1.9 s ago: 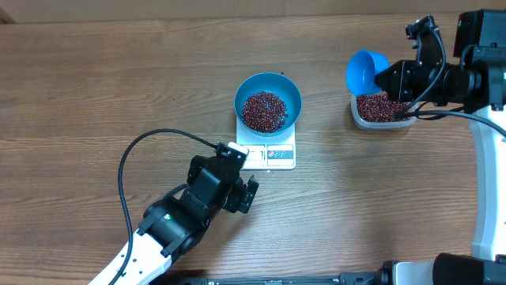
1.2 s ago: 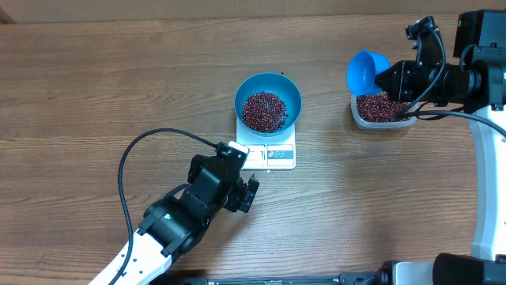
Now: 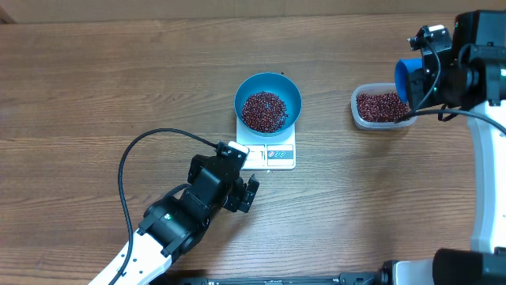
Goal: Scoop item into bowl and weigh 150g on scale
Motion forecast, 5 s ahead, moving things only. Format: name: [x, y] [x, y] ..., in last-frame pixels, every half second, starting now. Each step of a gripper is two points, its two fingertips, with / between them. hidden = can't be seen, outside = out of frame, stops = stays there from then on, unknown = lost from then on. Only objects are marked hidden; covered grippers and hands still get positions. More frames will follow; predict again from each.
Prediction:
blue measuring scoop: [410, 79] [406, 90] [403, 100] [398, 106] [389, 105] [381, 104] [378, 104] [379, 103] [384, 103] [377, 94] [354, 88]
robot's right gripper: [413, 87]/[413, 87] [407, 96]/[407, 96] [404, 98]/[404, 98] [400, 107]/[400, 107] [387, 117]/[387, 117] [371, 121]/[371, 121] [375, 115]/[375, 115] [382, 112]/[382, 112] [394, 110]/[394, 110] [400, 101]/[400, 101] [362, 95]/[362, 95]

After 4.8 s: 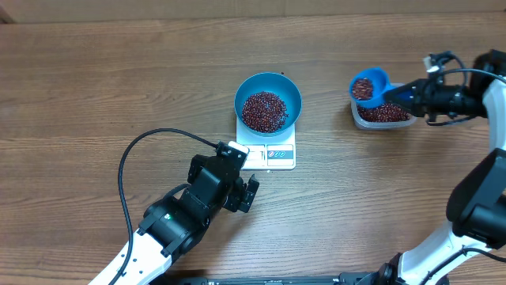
blue measuring scoop: [372, 89] [327, 87] [289, 85] [282, 84] [279, 80] [316, 77] [376, 77] [392, 91] [391, 97] [387, 101] [387, 101]
robot's right gripper: [382, 97]/[382, 97] [331, 89]/[331, 89] [295, 96]/[295, 96] [284, 92]/[284, 92] [282, 91]/[282, 91] [305, 77]/[305, 77] [399, 79]/[399, 79] [393, 92]/[393, 92] [393, 96]/[393, 96] [389, 98]/[389, 98] [390, 90]/[390, 90]

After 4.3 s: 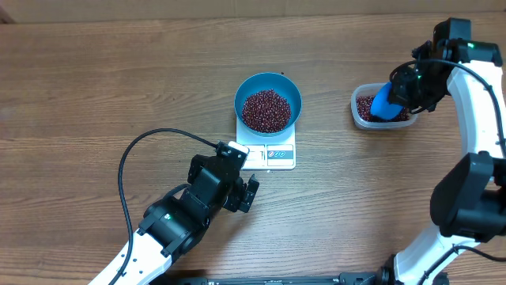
blue measuring scoop: [387, 101] [387, 101] [387, 101] [391, 102] [398, 104] [403, 105] [402, 105] [400, 105] [394, 105] [387, 105] [379, 105]
robot's right gripper: [390, 100]/[390, 100] [390, 93]/[390, 93] [391, 89]/[391, 89] [396, 90]/[396, 90] [405, 92]/[405, 92] [397, 97]/[397, 97] [394, 97]/[394, 97] [390, 99]/[390, 99] [378, 105]/[378, 105] [373, 106]/[373, 106] [373, 103]/[373, 103]

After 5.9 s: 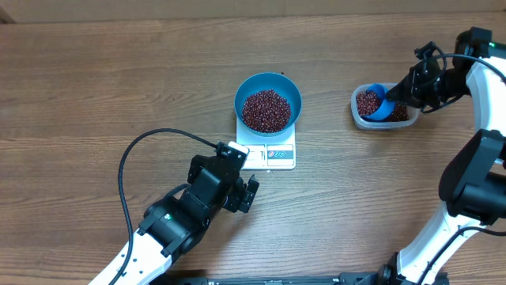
blue measuring scoop: [378, 102] [378, 102] [394, 104] [392, 103] [390, 103] [387, 102] [382, 101] [364, 99] [346, 92] [329, 88] [309, 89]
robot's right gripper: [388, 96]/[388, 96] [390, 98]/[390, 98] [406, 100]/[406, 100] [406, 102]/[406, 102] [404, 102]/[404, 102] [403, 100]/[403, 100] [400, 98]/[400, 98] [381, 96]/[381, 96] [364, 87]/[364, 87] [349, 84]/[349, 84] [325, 86]/[325, 86]

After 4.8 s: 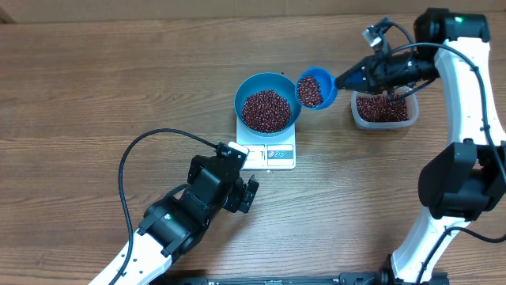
blue measuring scoop: [319, 88] [295, 92] [286, 94] [283, 92] stops
robot's right gripper: [335, 84]/[335, 84] [313, 87]/[313, 87] [303, 88]/[303, 88] [299, 85]/[299, 85] [295, 83]/[295, 83] [291, 84]/[291, 84] [286, 87]/[286, 87] [291, 85]/[291, 85] [288, 86]/[288, 86] stops

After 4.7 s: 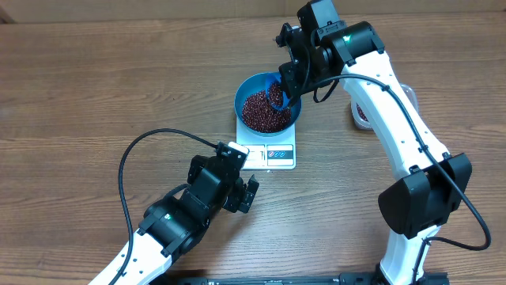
blue measuring scoop: [281, 91] [280, 92] [281, 91] [302, 82] [368, 76] [396, 79] [411, 85] [414, 82] [368, 62] [301, 69] [290, 80]
robot's right gripper: [285, 87]/[285, 87] [285, 87]/[285, 87] [286, 86]/[286, 86] [314, 77]/[314, 77] [388, 70]/[388, 70] [419, 85]/[419, 85] [415, 83]/[415, 83] [413, 83]/[413, 83] [368, 52]/[368, 52] [302, 72]/[302, 72] [289, 82]/[289, 82]

